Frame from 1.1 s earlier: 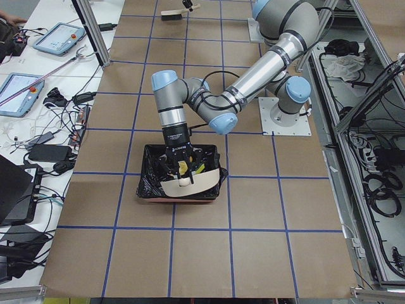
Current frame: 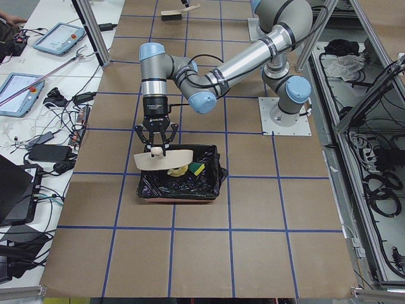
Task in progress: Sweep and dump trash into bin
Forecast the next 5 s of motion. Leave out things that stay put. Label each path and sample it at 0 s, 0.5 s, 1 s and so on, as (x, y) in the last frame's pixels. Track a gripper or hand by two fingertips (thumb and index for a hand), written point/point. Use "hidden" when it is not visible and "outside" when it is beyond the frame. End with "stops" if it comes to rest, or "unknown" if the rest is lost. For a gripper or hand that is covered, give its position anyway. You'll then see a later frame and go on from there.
beige dustpan: (163, 159) (155, 125) (153, 107) (152, 93) (154, 93) (156, 93) (157, 94) (159, 95) stops
human hand: (17, 25)/(27, 21) (17, 25)/(27, 21) (17, 25)/(27, 21) (17, 25)/(27, 21) (17, 25)/(27, 21) (17, 25)/(27, 21) (17, 25)/(27, 21) (17, 25)/(27, 21) (17, 25)/(27, 21) (18, 21)/(29, 15) (19, 15)/(31, 8)
robot's left gripper: (152, 152)/(161, 151) (150, 133)/(159, 133) (148, 114)/(155, 114) (148, 104)/(155, 103) (148, 102)/(154, 103) (150, 103)/(156, 103) (152, 104)/(158, 104) (152, 104)/(160, 104) (151, 102)/(160, 102) (149, 95)/(159, 95) (153, 89)/(162, 88)

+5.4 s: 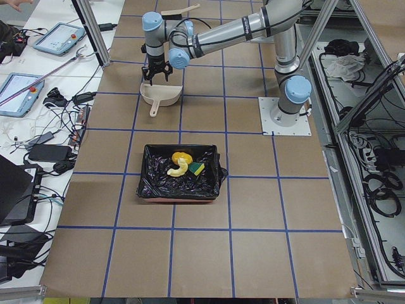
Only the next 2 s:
human hand: (20, 11)/(32, 3) (9, 11)/(19, 7) (7, 15)/(17, 11) (13, 20)/(22, 16) (17, 25)/(27, 21)
robot's left gripper: (152, 85)/(166, 81) (151, 74)/(164, 68) (156, 64)/(166, 55) (173, 53)/(177, 41) (187, 53)/(190, 40)

